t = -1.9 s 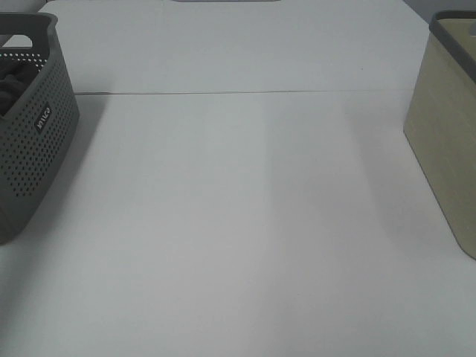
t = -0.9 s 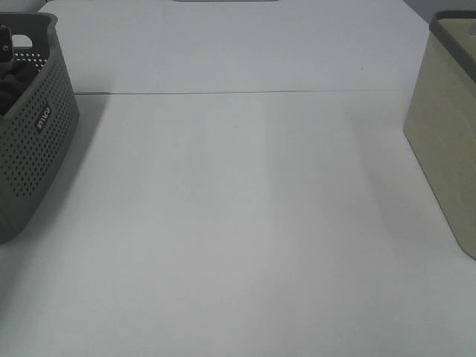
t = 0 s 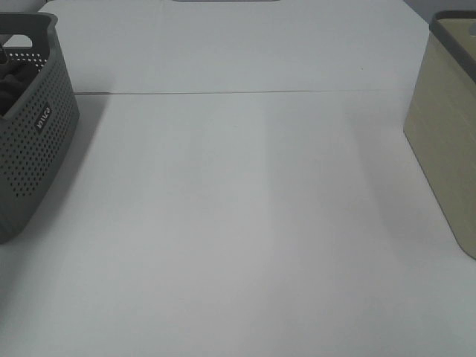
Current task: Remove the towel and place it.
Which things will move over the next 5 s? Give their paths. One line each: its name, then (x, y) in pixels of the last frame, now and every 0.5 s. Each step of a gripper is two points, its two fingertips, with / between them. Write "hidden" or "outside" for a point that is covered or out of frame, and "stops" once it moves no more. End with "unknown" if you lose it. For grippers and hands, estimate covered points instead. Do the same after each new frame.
dark grey towel: (10, 85) (10, 82) (9, 72) (28, 67) (84, 72) (141, 78) (160, 80) (170, 82) (177, 82) (203, 85) (207, 91)
right gripper: outside outside outside outside outside (352, 85)/(385, 39) (320, 79)/(335, 44) (247, 144)/(278, 91) (255, 120)/(262, 115) (280, 122)/(283, 116) outside

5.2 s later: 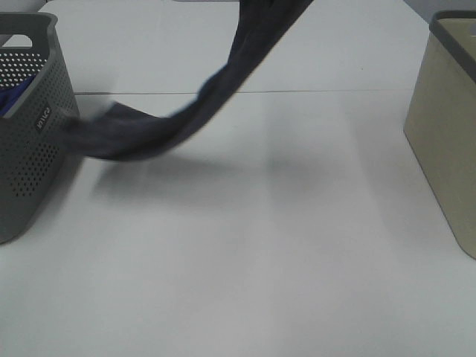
dark grey towel: (208, 93) (258, 52) (247, 43) (247, 40) (223, 39) (217, 39) (233, 40) (238, 44) (227, 53) (216, 62) (205, 71)

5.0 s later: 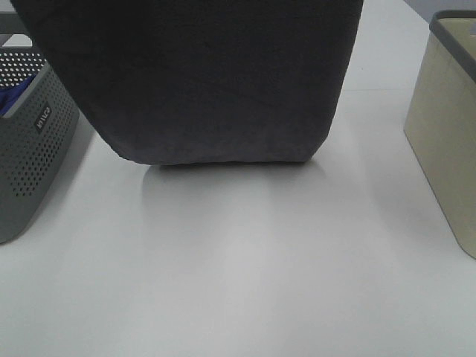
dark grey towel: (205, 71) (216, 105) (232, 180) (237, 254) (236, 259) (239, 260) stops
left gripper: outside (54, 110)/(59, 103) outside outside outside outside outside outside outside outside (198, 232)/(207, 222)
right gripper: outside (433, 30)/(428, 21) (436, 155)/(432, 147) (440, 306)/(436, 299) outside outside outside outside outside outside (391, 179)/(383, 167)

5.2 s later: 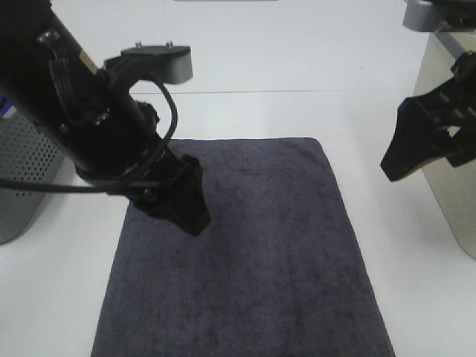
dark grey towel: (239, 260) (239, 260) (239, 260) (239, 260) (239, 260) (239, 260) (239, 260) (239, 259) (240, 256) (241, 250) (242, 245)
left gripper: (198, 232)/(207, 222) (140, 168)/(175, 163) (107, 126)/(158, 124) (118, 138)/(166, 135) (118, 149)/(163, 147) (121, 153)/(166, 151) (125, 155)/(169, 152) (140, 154)/(185, 150) (157, 145)/(195, 140) (168, 128)/(191, 125) (180, 112)/(188, 111)
right gripper: (391, 179)/(383, 167) (396, 139)/(361, 136) (389, 109)/(336, 113) (361, 120)/(315, 124) (346, 137)/(304, 141) (338, 142)/(296, 145) (333, 146)/(292, 148) (323, 149)/(285, 150) (313, 142)/(282, 142) (305, 127)/(286, 125) (298, 111)/(291, 109)

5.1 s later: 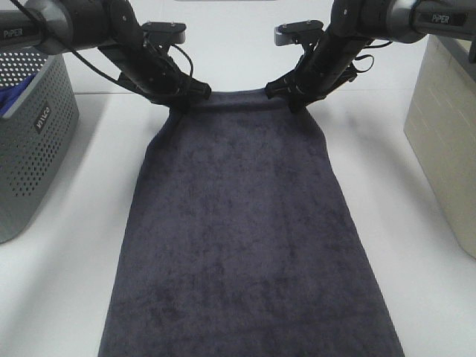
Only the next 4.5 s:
dark grey towel: (242, 244) (240, 233) (237, 222) (236, 216) (236, 222) (236, 225) (236, 230) stops
left gripper: (181, 110)/(187, 109) (189, 91)/(195, 89) (197, 71)/(203, 68) (203, 65)/(209, 62) (204, 85)/(210, 82) (205, 97)/(212, 93) (201, 88)/(204, 81) (197, 83)/(198, 74) (195, 98)/(191, 86) (193, 109)/(188, 97)
right gripper: (297, 109)/(292, 107) (286, 88)/(281, 86) (275, 67)/(271, 65) (267, 60)/(263, 57) (265, 78)/(261, 74) (264, 86)/(260, 83) (279, 90)/(268, 84) (291, 99)/(276, 91) (297, 93)/(284, 81) (303, 74)/(291, 58)

